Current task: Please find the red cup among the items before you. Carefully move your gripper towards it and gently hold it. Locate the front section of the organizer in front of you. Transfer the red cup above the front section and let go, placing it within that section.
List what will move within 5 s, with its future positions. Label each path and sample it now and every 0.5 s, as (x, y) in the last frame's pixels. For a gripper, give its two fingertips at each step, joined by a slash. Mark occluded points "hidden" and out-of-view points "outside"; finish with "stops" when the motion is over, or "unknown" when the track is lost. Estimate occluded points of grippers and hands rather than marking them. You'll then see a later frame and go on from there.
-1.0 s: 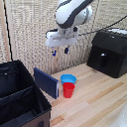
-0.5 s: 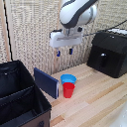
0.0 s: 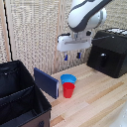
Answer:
red cup: (69, 90) (69, 90) (69, 90) (69, 90) (69, 90) (70, 90) (71, 87) (74, 77) (73, 68) (65, 64) (54, 65)
gripper: (79, 57)/(68, 59) (81, 66)/(70, 67) (82, 75)/(71, 77) (82, 83)/(71, 86) (83, 89)/(72, 91) (82, 91)/(74, 92) (77, 89)/(77, 89) (81, 76)/(80, 76) (81, 67)/(81, 67) (73, 63)/(73, 63) (62, 65)/(61, 65)

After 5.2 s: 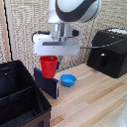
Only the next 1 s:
red cup: (49, 67) (33, 79) (23, 87)
gripper: (56, 67)/(56, 67) (42, 76)/(41, 76) (26, 92)/(25, 92)

